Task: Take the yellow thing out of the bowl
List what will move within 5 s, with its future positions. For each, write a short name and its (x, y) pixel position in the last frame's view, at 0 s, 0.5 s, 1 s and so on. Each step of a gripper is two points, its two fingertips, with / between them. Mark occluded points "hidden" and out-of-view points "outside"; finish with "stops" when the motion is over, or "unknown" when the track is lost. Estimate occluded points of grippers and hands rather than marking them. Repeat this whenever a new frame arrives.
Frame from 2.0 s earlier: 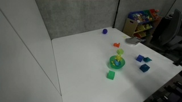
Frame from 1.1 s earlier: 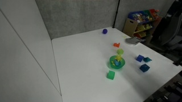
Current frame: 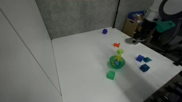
yellow spiky toy: (119, 58) (119, 58) (119, 58) (119, 58) (119, 58) (119, 58) (120, 55) (127, 53) (136, 51) (145, 49) (143, 51)
gripper: (141, 40)/(134, 43) (133, 48)/(125, 50) (128, 52)/(121, 54) (125, 55)/(118, 57) (123, 56)/(116, 58) (121, 57)/(117, 58) (121, 55)/(119, 56) (127, 47)/(124, 48) (140, 46)/(137, 46) (148, 49)/(144, 49) (148, 51)/(144, 52)

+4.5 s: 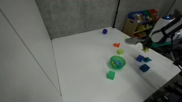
yellow spiky toy: (146, 49) (143, 51) (141, 53) (141, 54) stops
gripper: (148, 49)/(144, 49) (148, 51)/(144, 52) (143, 52)/(140, 53) (142, 52)/(139, 53) (143, 54)/(140, 54) (145, 54)/(140, 55) (149, 53)/(140, 53) (150, 46)/(141, 47) (153, 41)/(144, 42) (158, 37)/(149, 38) (170, 32)/(161, 34)

